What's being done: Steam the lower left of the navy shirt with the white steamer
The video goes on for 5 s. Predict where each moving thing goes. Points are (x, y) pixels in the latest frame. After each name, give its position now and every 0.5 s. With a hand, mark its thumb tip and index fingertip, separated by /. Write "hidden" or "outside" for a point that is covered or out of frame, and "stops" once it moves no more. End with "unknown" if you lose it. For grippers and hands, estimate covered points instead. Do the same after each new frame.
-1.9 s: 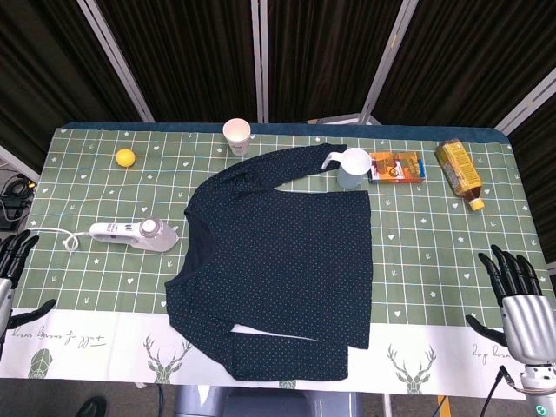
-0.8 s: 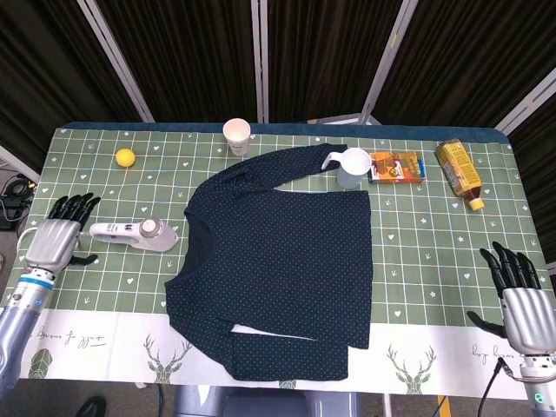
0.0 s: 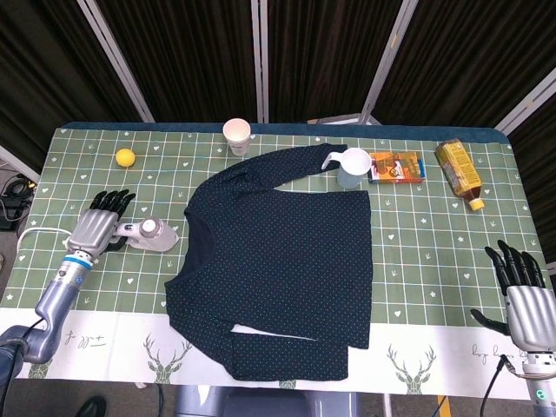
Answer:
white handheld steamer: (138, 235) (138, 234) (138, 235) (150, 238) (184, 246) (223, 264) (233, 275) (234, 286) (228, 290) (218, 287) (210, 283)
left robot hand: (126, 238)/(135, 195) (128, 237)/(134, 213) (128, 239)/(132, 221) (137, 240)/(142, 224) (169, 246)/(175, 228) (208, 261)/(219, 247) (219, 273)/(232, 258) (220, 283)/(233, 269) (215, 288)/(227, 273) (205, 283)/(217, 268) (197, 281)/(209, 265)

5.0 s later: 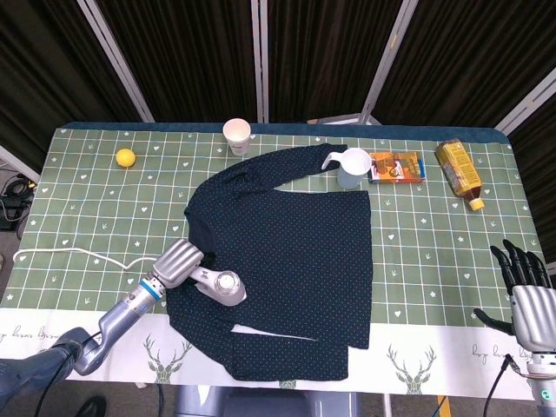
white handheld steamer: (210, 283) (232, 299) (235, 281) (230, 248) (235, 254) (248, 273) (257, 286) (251, 287) (237, 279) (232, 277) (247, 289)
left robot hand: (197, 281)/(209, 265) (219, 295)/(232, 281) (220, 279)/(232, 264) (216, 248)/(225, 232) (222, 254)/(232, 239) (235, 272)/(247, 257) (244, 282)/(257, 268) (238, 283)/(251, 268) (223, 276)/(236, 261) (218, 274)/(230, 259) (233, 285)/(247, 271)

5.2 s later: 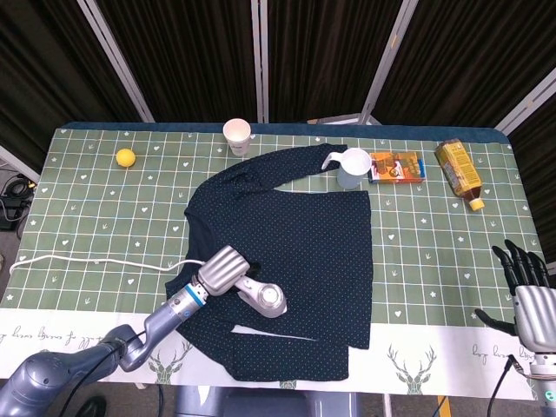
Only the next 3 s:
white handheld steamer: (253, 294) (244, 286) (226, 276) (203, 259) (178, 246) (157, 247) (154, 252)
left robot hand: (240, 289)/(254, 275) (231, 282)/(244, 267) (213, 273)/(225, 258) (189, 259)/(199, 242) (163, 249)/(174, 226) (145, 252)/(161, 215) (142, 258)/(155, 209)
right robot hand: (475, 310)/(493, 247) (476, 310)/(493, 247) (474, 311)/(491, 247) (473, 312)/(490, 248) (471, 313)/(486, 249) (468, 315)/(482, 252) (466, 318)/(480, 253)

